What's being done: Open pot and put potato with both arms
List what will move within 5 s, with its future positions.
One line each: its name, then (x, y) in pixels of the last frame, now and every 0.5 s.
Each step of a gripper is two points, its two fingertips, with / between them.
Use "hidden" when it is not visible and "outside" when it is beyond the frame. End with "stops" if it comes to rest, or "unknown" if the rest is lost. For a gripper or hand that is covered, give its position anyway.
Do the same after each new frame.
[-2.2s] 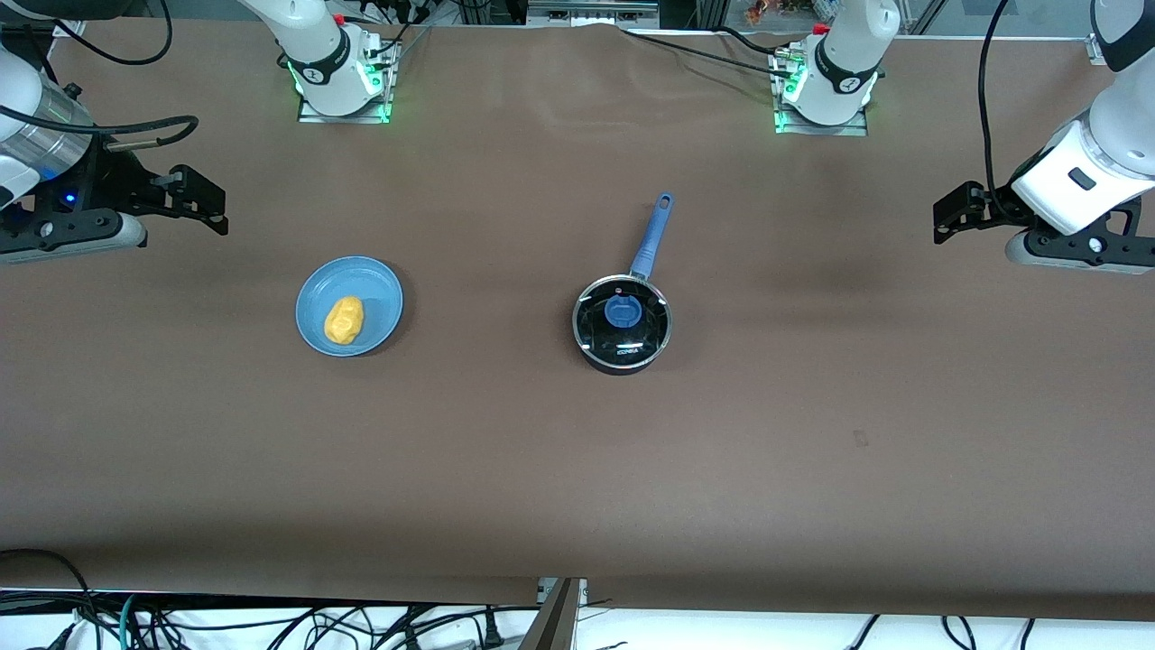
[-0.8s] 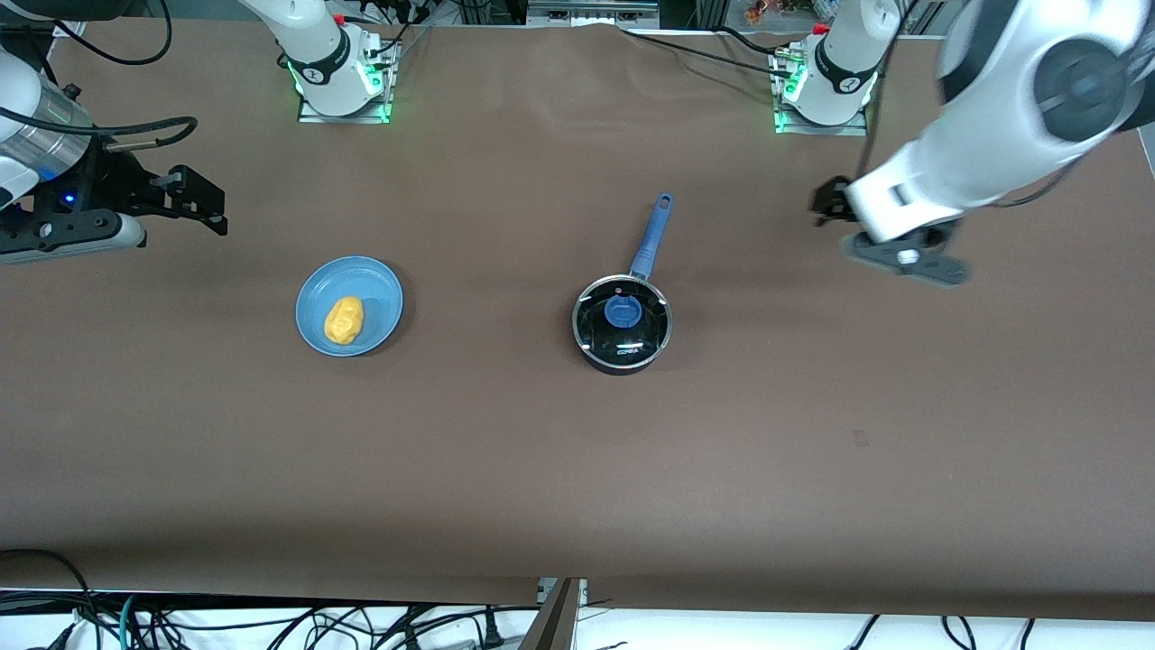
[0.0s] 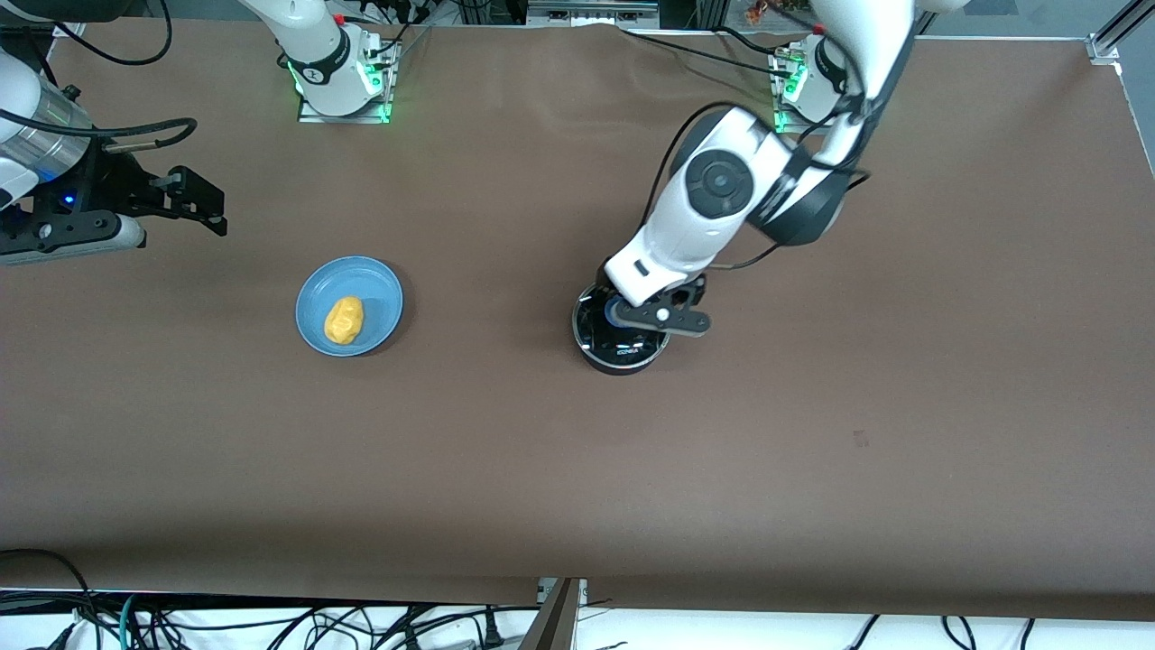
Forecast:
glass lid with blue knob: (621, 320) (621, 320) (621, 320) (622, 319) (656, 316) (766, 323) (858, 355) (864, 361) (869, 367) stops
robot's left gripper: (611, 293)/(665, 303) (591, 310)/(640, 320) (596, 310)/(645, 320) (606, 309)/(640, 316) (616, 293)/(653, 300) (754, 304)/(795, 312) (868, 342)/(906, 358) (866, 355)/(898, 371) (864, 355)/(906, 376) (874, 307)/(930, 333) (920, 246)/(989, 264)
robot's right gripper: (147, 240)/(221, 230) (137, 243)/(210, 234) (137, 243)/(210, 234) (139, 243)/(211, 234) (148, 250)/(219, 241) (225, 292)/(285, 283) (267, 306)/(321, 306) (307, 313)/(354, 318) (316, 316)/(361, 322) (328, 319)/(361, 323) (338, 318)/(371, 321)

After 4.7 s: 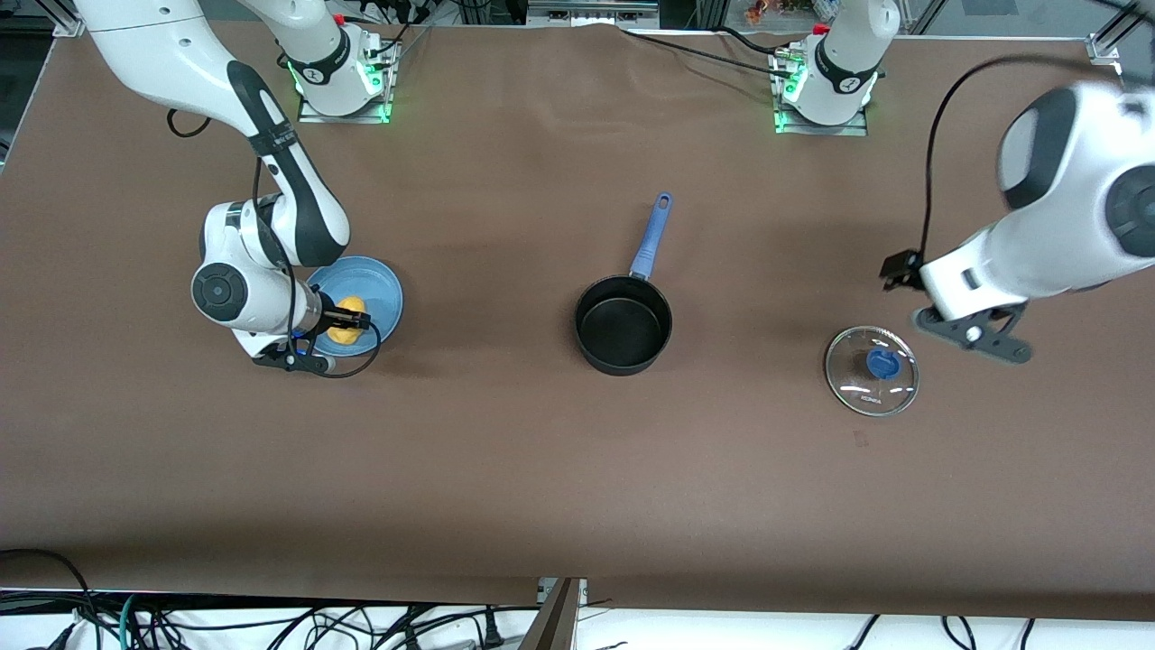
yellow potato: (346, 320) (373, 316) (476, 292) (563, 297) (624, 303) (624, 308) (624, 314) (632, 320) stops
robot's left gripper: (889, 285)/(950, 308) (942, 246)/(1014, 261) (935, 257)/(1005, 258) (929, 239)/(999, 238) (930, 230)/(1001, 230) stops
robot's right gripper: (329, 319)/(361, 323) (353, 318)/(388, 319) (457, 293)/(495, 283) (578, 288)/(615, 281) (606, 304)/(640, 298) (605, 305)/(638, 300) (605, 311)/(638, 306) (600, 314)/(647, 306) (558, 319)/(614, 315) (387, 294)/(451, 296) (223, 227)/(293, 227)

